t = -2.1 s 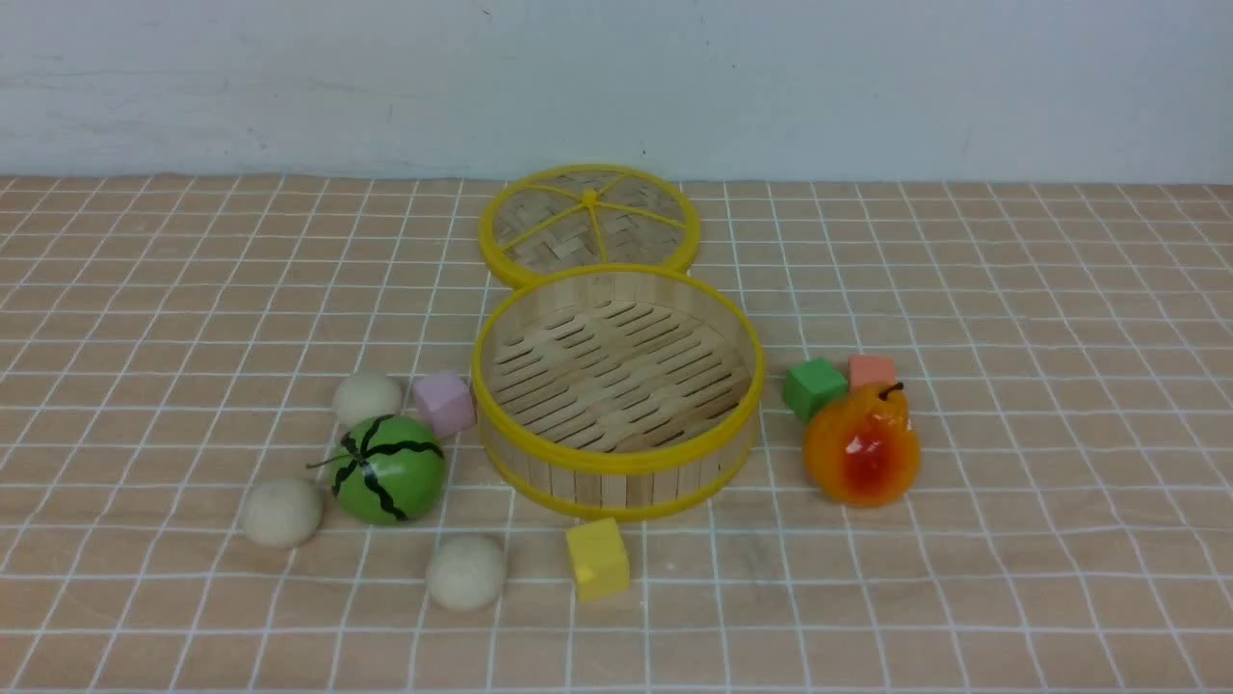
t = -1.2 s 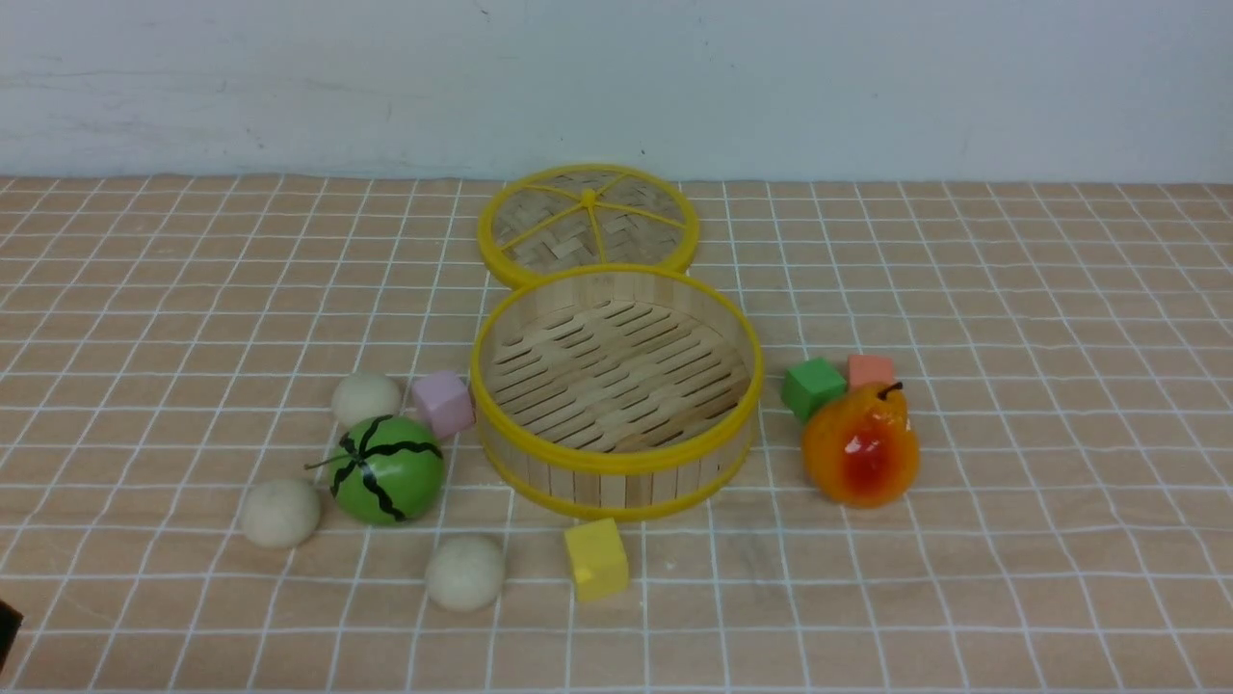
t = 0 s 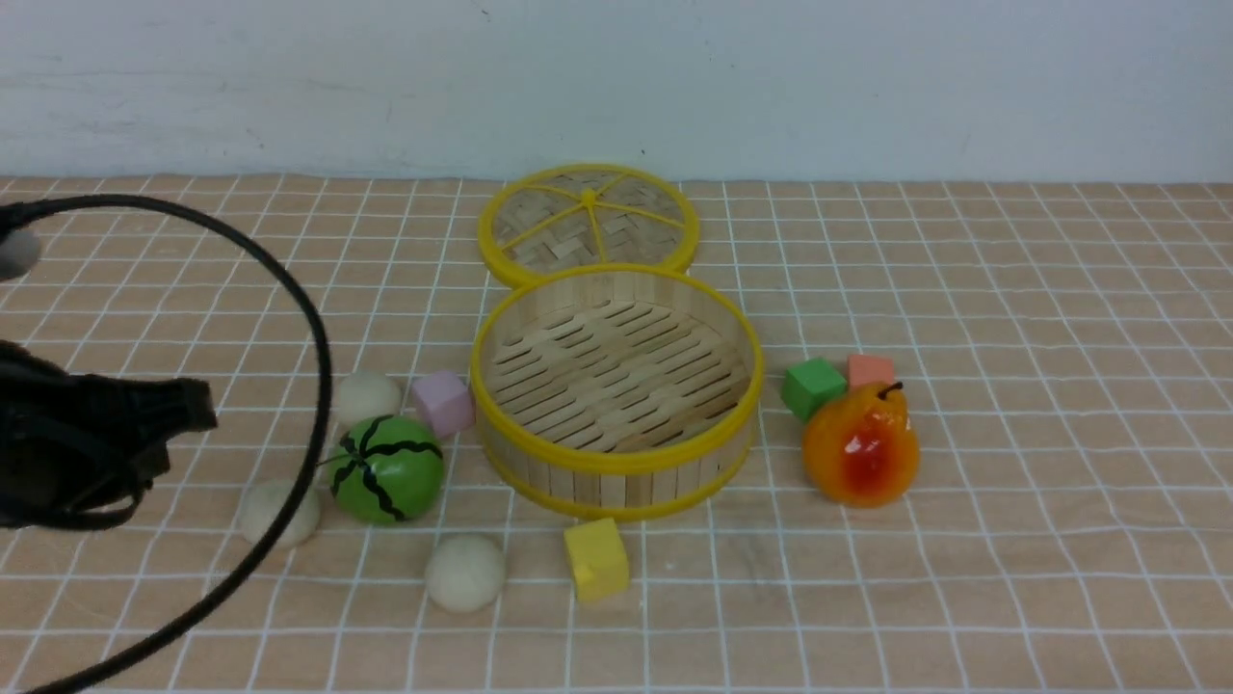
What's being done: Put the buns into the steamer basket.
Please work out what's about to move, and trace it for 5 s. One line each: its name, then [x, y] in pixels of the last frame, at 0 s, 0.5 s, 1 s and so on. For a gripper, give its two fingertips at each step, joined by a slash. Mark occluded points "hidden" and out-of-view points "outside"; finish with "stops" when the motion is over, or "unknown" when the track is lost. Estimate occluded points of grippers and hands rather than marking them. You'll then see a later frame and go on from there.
white bun: [281, 513] [281, 513] [281, 513] [274, 520] [418, 320] [544, 347] [595, 390] [605, 399] stops
white bun: [464, 573] [464, 573] [464, 573] [464, 573] [464, 573] [464, 573] [464, 573] [464, 573] [464, 573] [466, 556] [502, 441]
robot's left gripper: [164, 411]/[178, 407] [268, 418]/[297, 414] [278, 458]/[316, 457] [291, 474]/[291, 474] [426, 236]/[426, 236] [608, 336]/[614, 336] [559, 332]/[617, 326] [413, 401]/[495, 399] [466, 497]/[527, 493] [489, 519]/[509, 518] [515, 381]/[515, 381]

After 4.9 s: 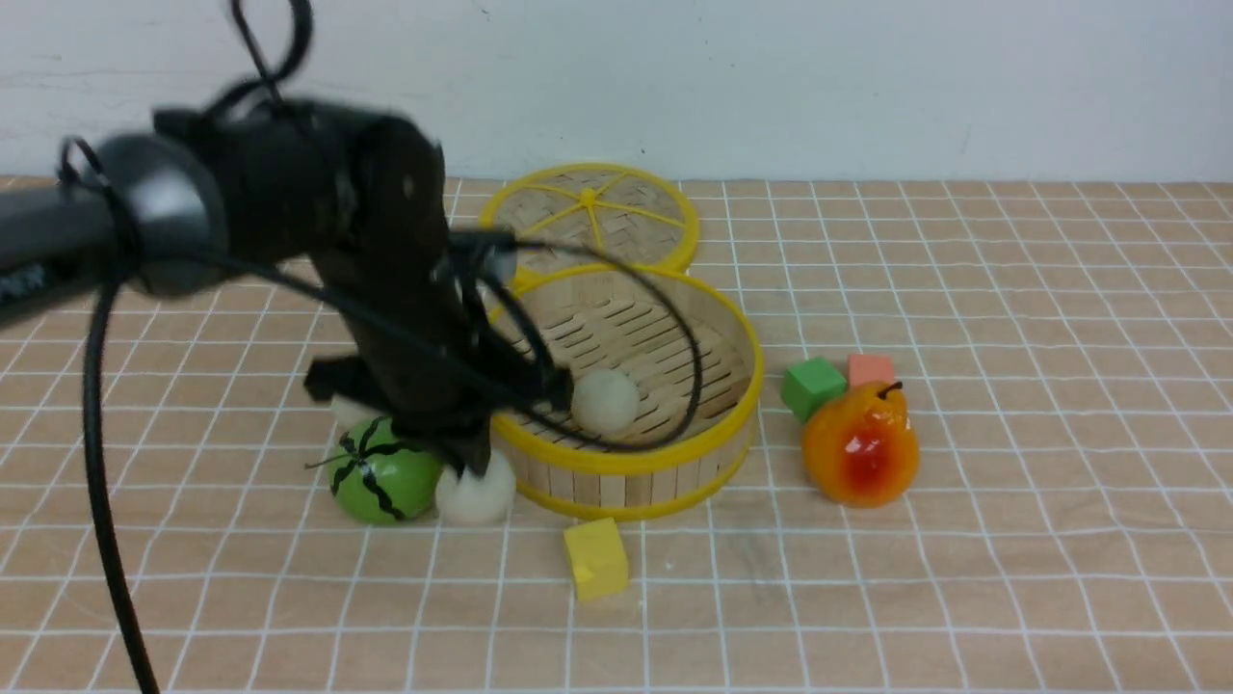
white bun: [474, 488] [616, 256] [684, 393] [692, 399] stops
white bun: [366, 403] [366, 403] [366, 403] [366, 403] [366, 403] [366, 403] [366, 404] [366, 395] [376, 346] [465, 338] [554, 331]
robot's left gripper: [503, 438]/[503, 438] [642, 200]/[642, 200] [700, 348]/[707, 349] [667, 356]/[733, 359] [447, 153]/[521, 158] [301, 297]/[356, 288] [354, 353]/[401, 343] [377, 368]/[378, 368] [378, 280]/[379, 279] [580, 234]/[581, 234] [563, 297]/[599, 286]

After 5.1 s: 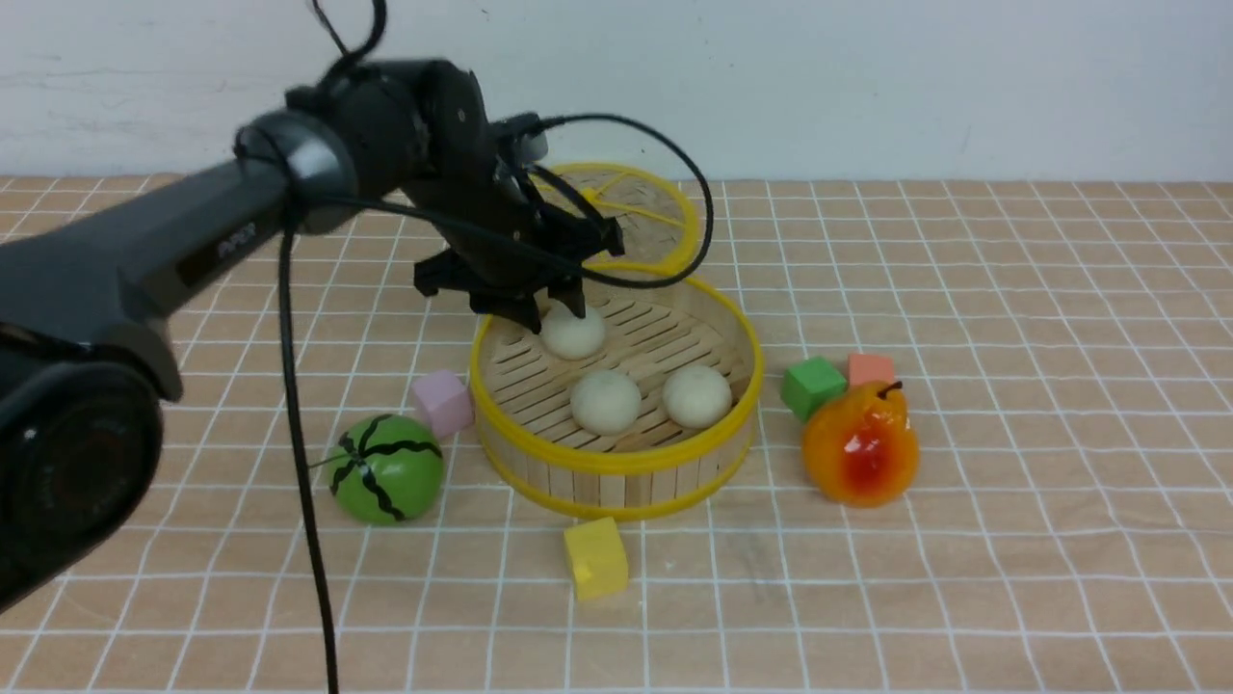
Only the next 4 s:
robot's left gripper: [558, 289]/[599, 278] [467, 100]/[500, 94] [163, 132]/[163, 132] outside outside outside outside stops

